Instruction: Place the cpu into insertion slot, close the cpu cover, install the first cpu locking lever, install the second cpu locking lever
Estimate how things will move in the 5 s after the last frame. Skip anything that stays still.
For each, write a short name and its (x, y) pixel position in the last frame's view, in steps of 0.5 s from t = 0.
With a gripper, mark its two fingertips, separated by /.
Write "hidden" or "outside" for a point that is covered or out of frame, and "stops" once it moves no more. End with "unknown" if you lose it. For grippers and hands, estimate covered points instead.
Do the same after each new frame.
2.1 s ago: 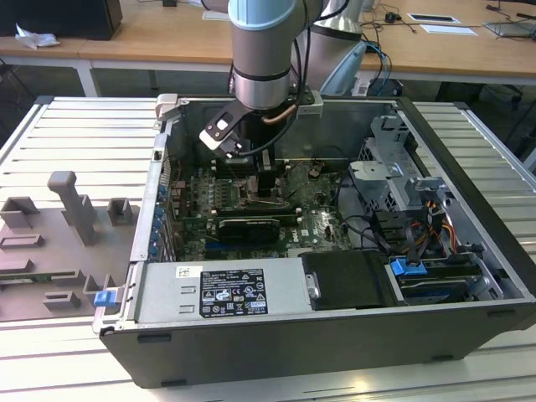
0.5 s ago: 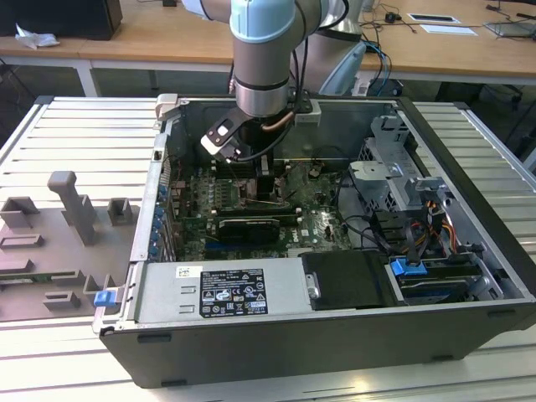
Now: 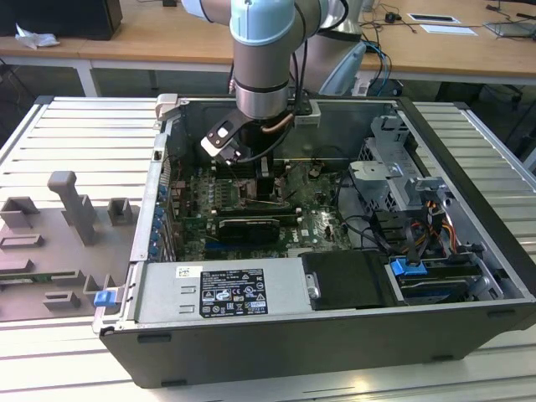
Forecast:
gripper: (263, 202)/(261, 185) (263, 203)/(261, 186) (263, 203)/(261, 186) (263, 204)/(261, 184) (264, 201)/(261, 181) (263, 191)/(262, 184) (263, 186)/(263, 186) (265, 185)/(265, 185) (267, 185)/(267, 185) stops

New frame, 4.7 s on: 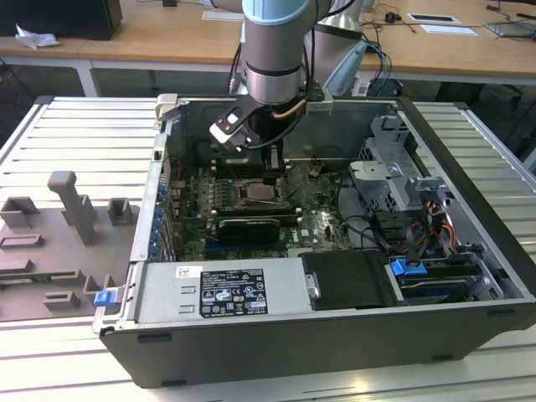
gripper: (270, 186)/(270, 185) (271, 182)/(271, 182) (271, 179)/(271, 179) (271, 179)/(271, 179) (271, 178)/(271, 178) (271, 177)/(271, 176) (272, 173)/(272, 173) (273, 169)/(273, 169) (282, 168)/(282, 168) (291, 168)/(291, 168) (300, 168)/(300, 168)

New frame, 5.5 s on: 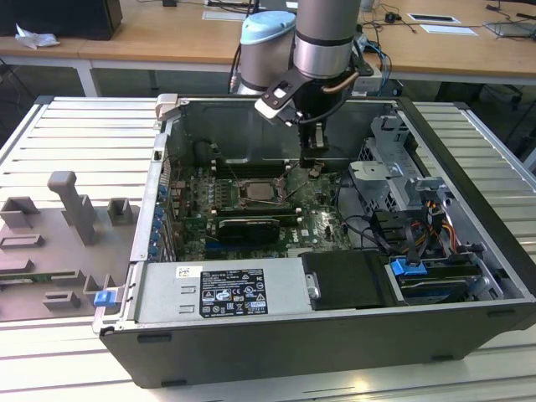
metal CPU socket cover: (294, 180) (294, 180) (294, 180) (293, 180) (288, 179) (281, 181) (273, 185) (265, 189) stops
gripper: (306, 169)/(306, 168) (312, 169)/(312, 169) (315, 170)/(315, 170) (314, 174)/(314, 174) (305, 174)/(305, 174) (297, 174)/(297, 174) (285, 176)/(285, 176) (278, 179)/(278, 179) (275, 181)/(275, 181) (270, 182)/(270, 181) (267, 182)/(267, 182)

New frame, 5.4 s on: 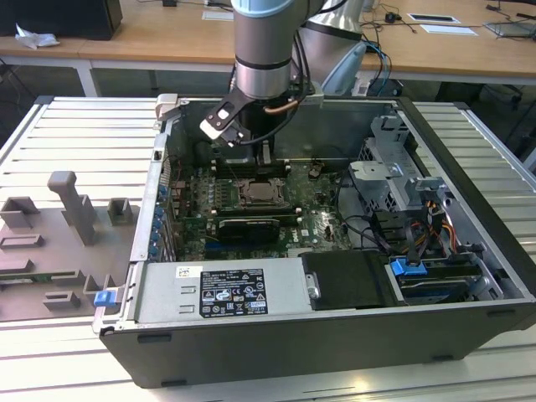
gripper: (262, 182)/(262, 182) (261, 181)/(261, 181) (261, 177)/(261, 176) (262, 163)/(262, 163) stops

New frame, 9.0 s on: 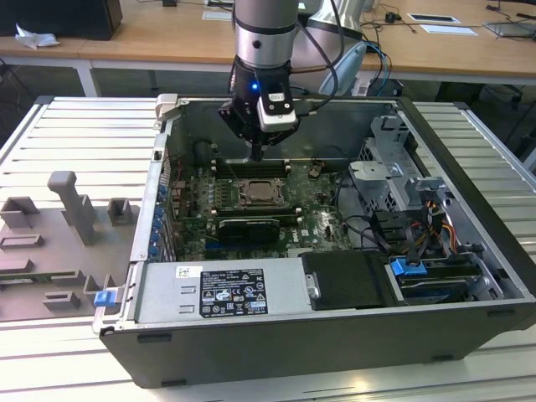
gripper: (258, 161)/(257, 161) (257, 161)/(257, 161) (256, 161)/(256, 161) (249, 161)/(248, 161) (248, 161)/(248, 161) (247, 161)/(247, 161) (245, 161)/(245, 161) (241, 161)/(241, 161) (232, 161)/(232, 161) (226, 161)/(225, 161) (219, 163)/(218, 163)

